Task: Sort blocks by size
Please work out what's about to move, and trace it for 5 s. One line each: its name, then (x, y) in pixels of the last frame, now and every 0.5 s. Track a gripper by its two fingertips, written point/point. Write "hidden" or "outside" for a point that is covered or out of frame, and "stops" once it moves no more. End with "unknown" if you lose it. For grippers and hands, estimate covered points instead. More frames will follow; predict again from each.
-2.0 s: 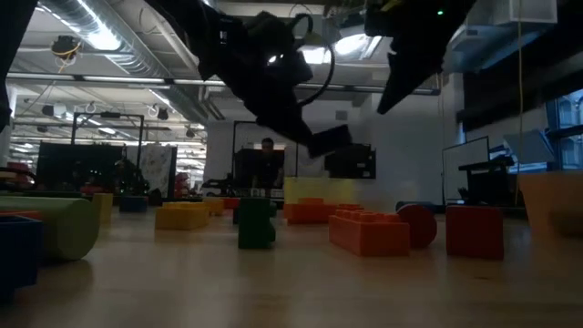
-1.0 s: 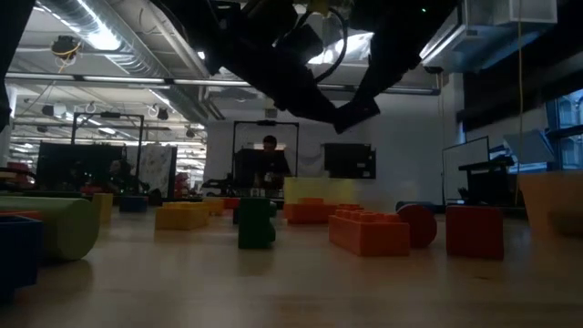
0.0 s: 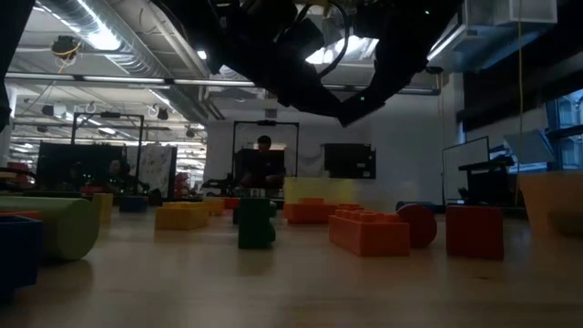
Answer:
dark blue brick: (361, 108) (431, 109) (535, 99) hidden hidden hidden hidden hidden hidden hidden hidden
small yellow brick: (213, 207) (213, 207) (213, 207) (213, 207) (214, 205) (214, 202) (215, 199) (195, 148) (74, 88) hidden hidden
robot's left gripper: (347, 114)/(347, 112) (311, 156)/(310, 154) (261, 185)/(260, 183) (254, 187)/(253, 185) (216, 193)/(214, 192) (212, 207)/(209, 208) (214, 207)/(212, 208) (204, 150)/(202, 145) (62, 92)/(49, 78) outside outside
robot's right gripper: (364, 109)/(365, 111) (435, 105)/(432, 108) (565, 72)/(557, 80) outside outside outside outside/(550, 139) (452, 138)/(445, 134) (420, 158)/(420, 158) (419, 183)/(421, 180) (418, 182)/(421, 180)

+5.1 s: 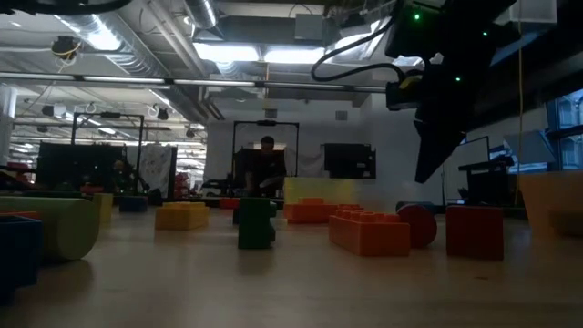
small yellow brick: hidden hidden hidden (398, 208) (398, 209) (397, 209) (380, 193) (317, 111) (292, 51) (288, 25) (281, 12)
robot's left gripper: outside (26, 85)/outside (175, 115)/(160, 117) (212, 125)/(210, 124) (215, 151)/(216, 149) (229, 145)/(232, 142) (242, 133)/(246, 127) (265, 98)/(263, 95) (269, 56)/(275, 63) (273, 16)/(281, 24) (272, 14)/(281, 22)
robot's right gripper: (418, 182)/(421, 180) (422, 182)/(424, 184) (414, 197)/(418, 196) (411, 211)/(416, 209) (402, 227)/(406, 219) (389, 219)/(397, 215) (375, 204)/(380, 203) (298, 98)/(302, 100) (273, 31)/(279, 39) (272, 17)/(280, 25) (264, 5)/(273, 16)

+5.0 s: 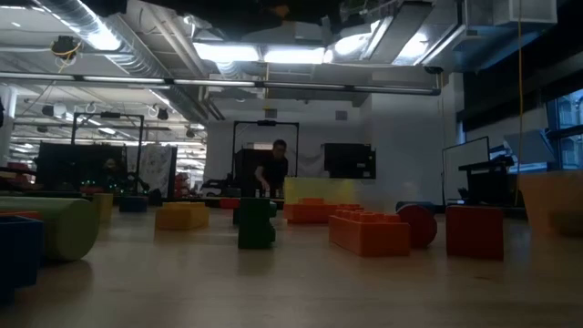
small yellow brick: (281, 12) (280, 11) (280, 13) (269, 36) (217, 46) hidden hidden hidden hidden hidden hidden
robot's left gripper: (272, 14)/(281, 22) (274, 13)/(280, 18) (274, 16)/(278, 19) (265, 44)/(269, 48) (212, 57)/(212, 52) outside outside outside outside outside outside
robot's right gripper: (264, 5)/(273, 16) (262, 3)/(272, 15) (263, 6)/(273, 18) (280, 39)/(295, 45) (342, 109)/(346, 109) (346, 149)/(350, 150) (346, 160)/(352, 161) (345, 159)/(354, 162) (345, 183)/(358, 184) (341, 206)/(355, 204) (340, 206)/(354, 207)

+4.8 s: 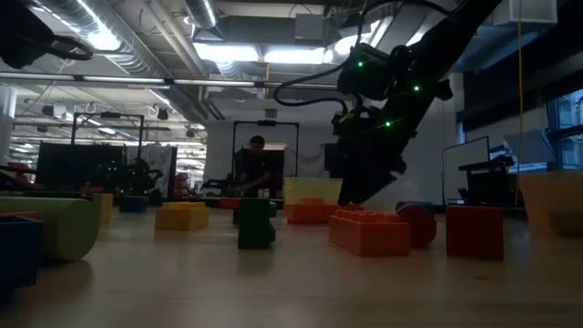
small orange brick: (350, 212) (351, 212) (353, 212) (352, 213) (348, 209) (334, 176) (299, 96) (297, 82) (295, 80) (294, 81) (278, 94)
robot's left gripper: outside outside outside outside outside (152, 90)/(155, 70) (238, 43)/(235, 41) (284, 44)/(278, 58) (299, 66)/(294, 84) (298, 73)/(295, 83) (290, 85)/(288, 92)
robot's right gripper: (342, 207)/(356, 206) (330, 195)/(345, 197) (345, 206)/(359, 205) (345, 205)/(359, 203) (352, 224)/(364, 219) (341, 184)/(344, 183) (301, 95)/(301, 103) (299, 74)/(298, 88) (297, 72)/(297, 86) (297, 72)/(297, 86) (297, 75)/(298, 95)

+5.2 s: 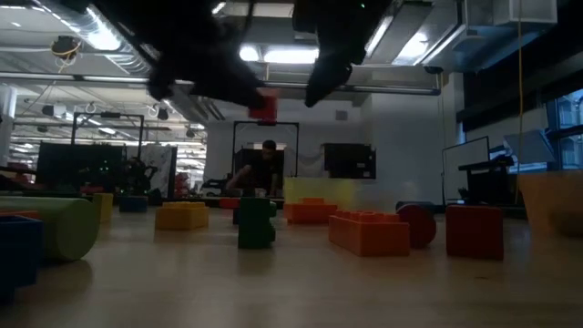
small orange brick: (263, 107) (57, 46) hidden hidden hidden hidden hidden hidden hidden hidden hidden
long orange brick: (312, 213) (312, 213) (312, 213) (307, 213) (301, 213) (300, 213) (300, 213) (299, 212) (320, 186) (395, 144) (487, 132)
robot's left gripper: (265, 99)/(262, 104) (59, 57)/(47, 35) outside outside outside outside outside outside outside (180, 99)/(183, 97) (225, 106)/(227, 103)
robot's right gripper: (309, 98)/(309, 107) (326, 139)/(320, 141) (324, 178)/(312, 172) (331, 213)/(316, 205) (319, 214)/(306, 205) (315, 212)/(303, 200) (315, 214)/(305, 201) (312, 221)/(303, 211) (327, 192)/(320, 188) (405, 133)/(394, 136) (524, 118)/(503, 119)

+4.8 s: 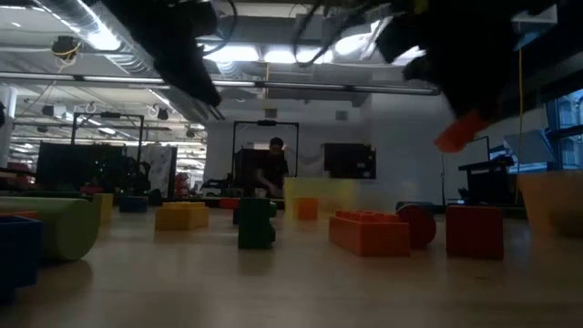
long orange brick: (462, 131) (526, 133) (579, 138) hidden hidden hidden hidden hidden hidden hidden hidden
robot's left gripper: (218, 105)/(220, 103) (224, 113)/(226, 111) (219, 137)/(222, 136) (166, 161)/(171, 161) (159, 163)/(165, 163) (143, 186)/(155, 189) (140, 184)/(152, 189) (143, 184)/(147, 190) (137, 196)/(139, 203) (140, 202)/(142, 204) (168, 187)/(173, 187)
robot's right gripper: (490, 120)/(471, 124) outside/(562, 119) outside outside outside outside outside/(573, 135) outside/(570, 137) outside/(568, 139) (542, 147)/(531, 137) (470, 136)/(463, 125)

